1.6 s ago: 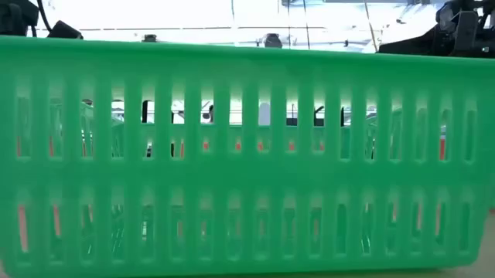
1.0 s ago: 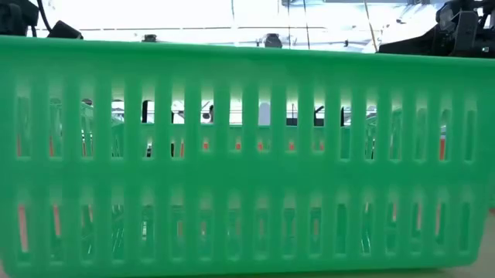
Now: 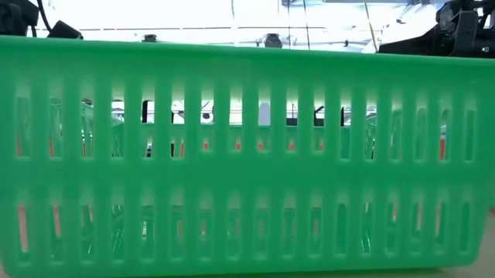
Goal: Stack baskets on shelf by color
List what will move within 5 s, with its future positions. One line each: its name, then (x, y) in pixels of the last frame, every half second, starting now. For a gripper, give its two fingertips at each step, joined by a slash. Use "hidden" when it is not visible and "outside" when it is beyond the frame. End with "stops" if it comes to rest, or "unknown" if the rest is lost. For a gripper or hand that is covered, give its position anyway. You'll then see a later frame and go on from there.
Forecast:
robot's left gripper: (124, 92)/(124, 91) (124, 92)/(124, 91) (125, 81)/(125, 80) (125, 79)/(126, 78) (125, 67)/(126, 65) (125, 65)/(126, 60) (124, 86)/(123, 79) (124, 88)/(125, 82) (125, 86)/(125, 80) (124, 92)/(124, 87) (123, 94)/(124, 89)
robot's right gripper: (381, 58)/(376, 64) (381, 58)/(376, 64) (386, 24)/(381, 34) (387, 20)/(381, 34) (392, 75)/(402, 79) (369, 79)/(375, 81) (442, 129)/(441, 128) (422, 133)/(426, 129) (389, 142)/(393, 140) (391, 154)/(388, 151) (392, 162)/(390, 158)

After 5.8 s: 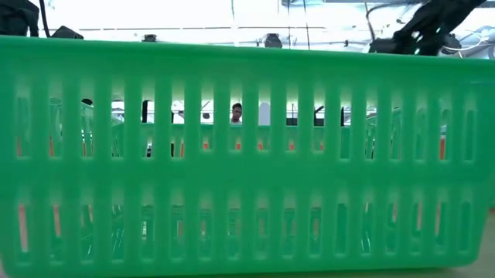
small black slotted basket: hidden (379, 80) (349, 58) (302, 31) (267, 32) (276, 84) (300, 113) (304, 131) (303, 141) stops
robot's left gripper: (123, 94)/(124, 89) (123, 95)/(124, 90) (123, 95)/(124, 90) (123, 98)/(124, 93) (124, 104)/(125, 99) (124, 106)/(125, 101) (124, 110)/(126, 106) stops
robot's right gripper: (404, 140)/(404, 139) (398, 64)/(398, 64) (364, 41)/(364, 41) (318, 9)/(318, 9) (284, 7)/(284, 7) (285, 69)/(285, 69) (303, 91)/(303, 91) (294, 114)/(294, 114) (294, 111)/(293, 110) (290, 95)/(290, 97) (295, 128)/(294, 129)

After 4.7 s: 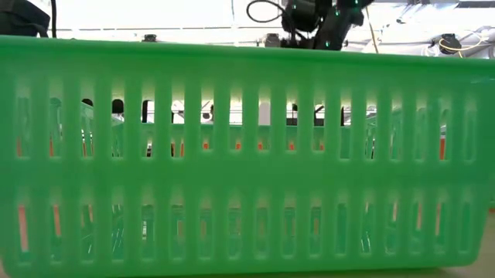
small black slotted basket: (303, 141) hidden hidden hidden hidden hidden hidden (282, 106) (247, 67) (279, 100) (290, 121)
robot's left gripper: (124, 111)/(125, 107) (124, 111)/(125, 107) (124, 111)/(125, 107) (124, 110)/(125, 106) (123, 111)/(125, 107) (122, 110)/(125, 106) (123, 115)/(125, 111) (123, 118)/(125, 114) (123, 116)/(126, 112) (122, 115)/(125, 112) (121, 127)/(124, 124)
robot's right gripper: (295, 112)/(294, 113) (294, 133)/(293, 134) (296, 137)/(296, 137) (297, 139)/(297, 138) (283, 83)/(280, 84) (295, 124)/(282, 119) (303, 158)/(290, 154) (288, 144)/(287, 143) (269, 58)/(269, 58) (290, 105)/(290, 105) (300, 117)/(300, 117)

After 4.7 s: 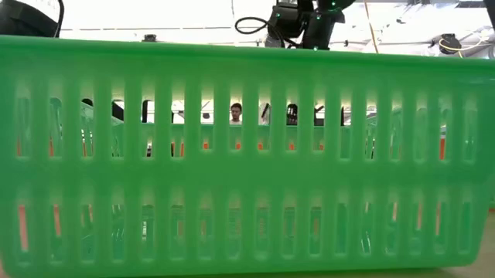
small black slotted basket: (286, 116) (294, 126) (294, 135) (295, 143) hidden hidden hidden hidden hidden hidden hidden
robot's left gripper: (121, 123)/(124, 120) (121, 127)/(125, 124) (121, 128)/(124, 125) (121, 128)/(124, 125) (120, 128)/(124, 125) (115, 127)/(118, 124) (89, 147)/(90, 150) (93, 139)/(94, 142) (93, 86)/(101, 84) (86, 77)/(96, 78) (84, 77)/(94, 78)
robot's right gripper: (296, 116)/(296, 116) (300, 117)/(300, 117) (295, 126)/(295, 124) (297, 139)/(297, 137) (297, 111)/(295, 109) (267, 63)/(268, 65) (288, 39)/(288, 42) (291, 28)/(291, 31) (222, 57)/(225, 60) (109, 77)/(118, 79) (69, 130)/(79, 124)

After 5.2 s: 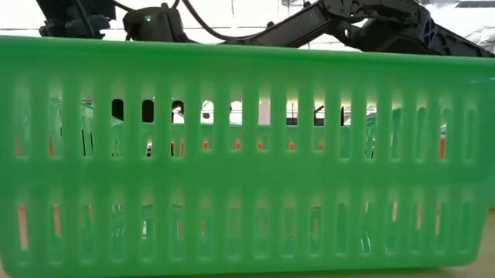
small black slotted basket: hidden hidden hidden hidden hidden hidden hidden (118, 67) (157, 2) hidden hidden
robot's left gripper: (83, 77)/(94, 78) (81, 82)/(91, 82) (60, 134)/(67, 139) (80, 152)/(82, 155) (81, 155)/(84, 157) (82, 160)/(83, 162) (99, 106)/(99, 106) (109, 32)/(109, 32) outside outside outside
robot's right gripper: (77, 134)/(87, 127) (83, 143)/(92, 136) (183, 67)/(185, 68) (288, 8)/(287, 12) (285, 14)/(284, 19) (285, 12)/(284, 17) (285, 9)/(284, 14) (289, 3)/(286, 10) outside outside outside

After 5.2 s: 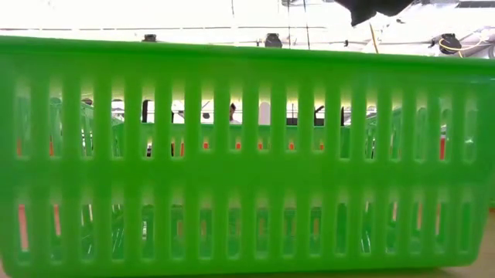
small black slotted basket: hidden hidden hidden (244, 28) (283, 73) (290, 120) (294, 127) (296, 135) (297, 141) hidden hidden
robot's left gripper: outside outside outside outside (162, 70)/(163, 70) (171, 69)/(174, 68) stops
robot's right gripper: outside outside outside outside (275, 51)/(275, 51) (278, 110)/(278, 110) (282, 119)/(282, 119) (289, 132)/(289, 132) (290, 130)/(289, 131) (280, 103)/(281, 103) (296, 134)/(296, 134)

